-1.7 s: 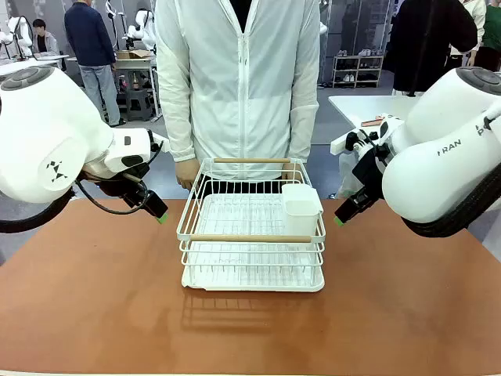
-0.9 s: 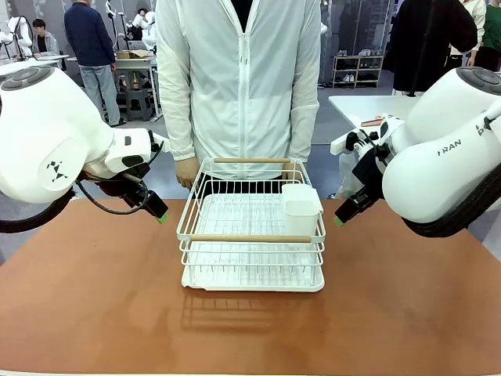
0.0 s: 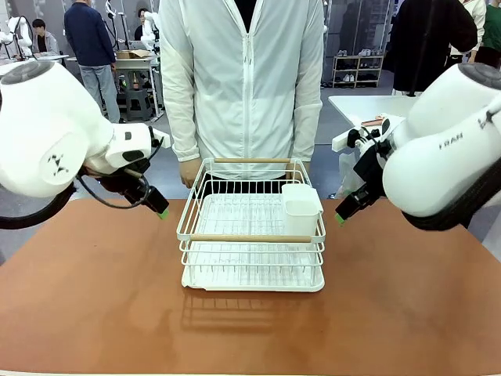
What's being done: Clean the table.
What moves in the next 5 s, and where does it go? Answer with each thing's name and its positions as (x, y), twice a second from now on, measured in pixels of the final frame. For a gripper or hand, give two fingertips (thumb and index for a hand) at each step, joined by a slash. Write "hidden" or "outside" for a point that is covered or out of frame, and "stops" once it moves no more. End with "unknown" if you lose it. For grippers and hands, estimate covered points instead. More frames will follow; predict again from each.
pink lint roller: (383, 121) (383, 121) (383, 121) (383, 121) (383, 121) (383, 121) (383, 121) (384, 121) (390, 118) (381, 110) (306, 103)
hand on the left: (200, 181)/(193, 188) (200, 181)/(193, 188) (200, 181)/(193, 188) (200, 181)/(193, 188) (201, 182)/(195, 189) (209, 184)/(203, 192) (232, 187)/(227, 195) (257, 185)/(252, 194) (268, 181)/(264, 190) (281, 158)/(277, 169) (284, 101)/(282, 112)
hand on the right: (287, 180)/(292, 188) (287, 180)/(292, 188) (287, 180)/(291, 188) (286, 180)/(291, 188) (287, 179)/(292, 187) (313, 162)/(319, 168) (355, 132)/(364, 134) (363, 123)/(374, 123) (372, 118)/(379, 121) (373, 103)/(371, 109) (322, 87)/(324, 97)
robot's left gripper: (167, 218)/(141, 203) (122, 140)/(106, 158) (2, 123)/(1, 163) outside outside stops
robot's right gripper: (368, 203)/(340, 219) (396, 163)/(381, 148) (494, 165)/outside outside stops

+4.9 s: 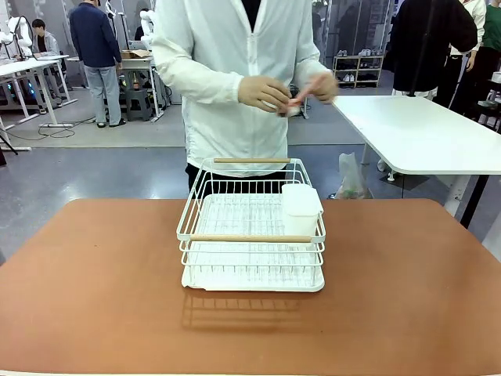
pink lint roller: (297, 99) (340, 115) (382, 130) (417, 143) (417, 148) (417, 141) (404, 144) (402, 145) (402, 146) (406, 146) (408, 145)
hand on the left: (290, 96)/(287, 107) (262, 121)/(258, 132) (235, 147)/(230, 157) (214, 168)/(207, 178) (217, 169)/(211, 179) (213, 170)/(207, 180) (209, 171)/(202, 180) (204, 171)/(198, 180) stops
hand on the right: (314, 84)/(317, 93) (353, 101)/(352, 112) (392, 118)/(386, 131) (423, 133)/(414, 148) (424, 138)/(413, 153) (425, 132)/(413, 146) (411, 134)/(400, 149) (409, 135)/(398, 150) (410, 136)/(399, 151) (413, 136)/(402, 151) (416, 136)/(405, 151)
robot's right gripper: outside outside outside outside outside outside (467, 158)/(453, 112) (441, 160)/(427, 117) (428, 159)/(419, 127) (424, 149)/(421, 138) (425, 145)/(423, 135)

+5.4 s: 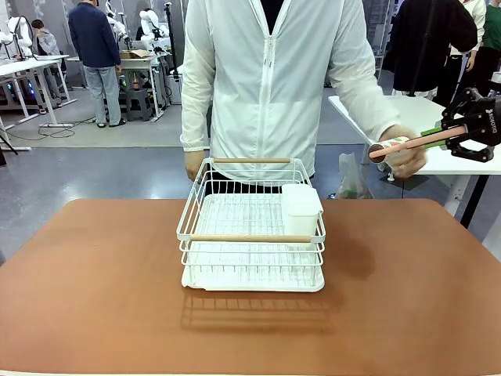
white wire dish rack: (251, 227) (251, 227) (251, 227) (251, 227) (251, 227) (251, 227) (251, 227) (251, 227) (251, 220) (246, 195) (238, 154)
hand on the left: (204, 174)/(198, 183) (208, 179)/(202, 189) (206, 181)/(199, 190) (198, 181)/(193, 190) (193, 182)/(189, 191) (194, 183)/(189, 192) (194, 184)/(189, 192) (196, 183)/(191, 193) (207, 177)/(191, 190) (207, 157)/(190, 168) (203, 134)/(192, 145)
hand on the right: (404, 143)/(394, 164) (329, 175)/(330, 185) (308, 182)/(312, 190) (305, 182)/(310, 190) (305, 181)/(310, 189) (302, 181)/(307, 189) (299, 181)/(304, 189) (304, 179)/(314, 190) (297, 174)/(310, 187) (289, 156)/(303, 166) (291, 138)/(296, 148)

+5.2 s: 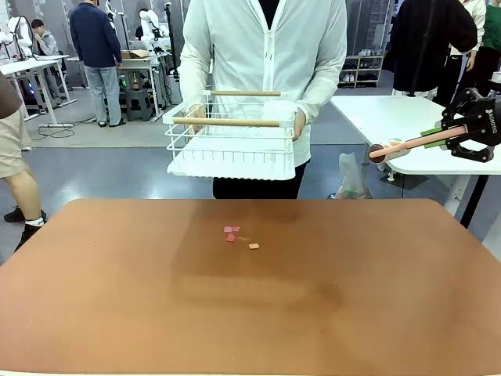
white wire dish rack: (234, 137) (222, 143) (219, 138) (219, 134) (232, 133) (236, 134) stops
pink lint roller: (408, 146) (408, 146) (362, 168) (323, 188) (314, 199) (310, 203) (300, 214) (289, 226) (267, 230) (227, 232) (220, 226)
hand on the left: (201, 125)/(193, 136) (199, 122)/(191, 134) (193, 120)/(185, 131) (191, 118)/(183, 128) (202, 116)/(194, 126) stops
hand on the right: (292, 130)/(294, 140) (279, 130)/(279, 143) (269, 125)/(270, 136) (264, 120)/(266, 131) (277, 115)/(280, 126) stops
robot's right gripper: (426, 145)/(424, 135) (426, 145)/(424, 135) (410, 143)/(405, 135) (335, 186)/(331, 180) (333, 191)/(328, 185) (325, 197)/(320, 191) (315, 209)/(311, 203) (307, 217)/(303, 212) (289, 225)/(285, 219) (242, 229)/(238, 224) (223, 229)/(219, 223)

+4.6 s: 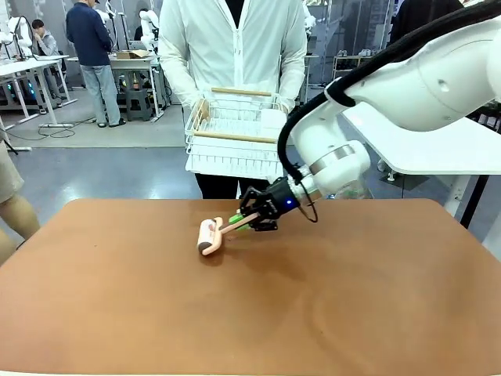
pink lint roller: (218, 233) (221, 225) (244, 208) (302, 191) (341, 192) (342, 193) (342, 192) (338, 197) (333, 207) (327, 219) (311, 226)
purple paper scrap: hidden hidden (226, 196) (277, 179) (315, 181) (315, 182) (317, 181) (315, 187) (312, 197) (307, 211) hidden
robot's right gripper: (233, 230)/(229, 224) (227, 225)/(222, 220) (252, 205)/(248, 199) (341, 176)/(336, 170) (360, 184)/(356, 178) (360, 184)/(355, 178) (361, 184)/(356, 178) (353, 185)/(348, 180) (347, 195)/(342, 190) (345, 210)/(339, 206) (332, 217)/(326, 213)

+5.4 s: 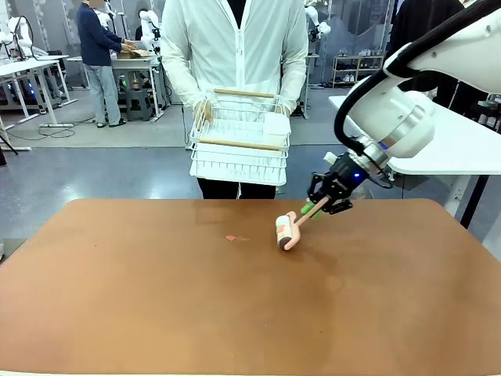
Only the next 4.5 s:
white wire dish rack: (240, 139) (241, 140) (241, 140) (242, 140) (245, 141) (248, 141) (254, 140) (256, 139) (248, 147) (240, 179)
pink lint roller: (294, 226) (258, 226) (236, 225) (249, 217) (305, 198) (360, 179) (392, 183) stops
purple paper scrap: hidden (253, 219) hidden (242, 204) (291, 186) (341, 168) (373, 172) stops
orange paper scrap: (280, 229) hidden (232, 228) hidden hidden hidden hidden hidden hidden hidden
hand on the left: (211, 121)/(200, 129) (211, 121)/(201, 130) (211, 121)/(201, 130) (213, 121)/(202, 130) (215, 121)/(205, 130) (218, 121)/(208, 129) (224, 121)/(214, 128) (228, 120)/(218, 128) (221, 123)/(212, 132) (204, 152)/(190, 157)
hand on the right: (282, 117)/(285, 128) (282, 117)/(285, 128) (282, 117)/(285, 128) (283, 118)/(286, 128) (286, 118)/(290, 128) (290, 118)/(294, 128) (296, 117)/(300, 127) (300, 116)/(304, 126) (295, 125)/(301, 136) (282, 143)/(293, 150)
robot's right gripper: (308, 218)/(302, 214) (271, 219)/(265, 215) (250, 220)/(245, 215) (241, 217)/(235, 213) (274, 183)/(266, 180) (372, 163)/(364, 161) (410, 165)/(401, 164) stops

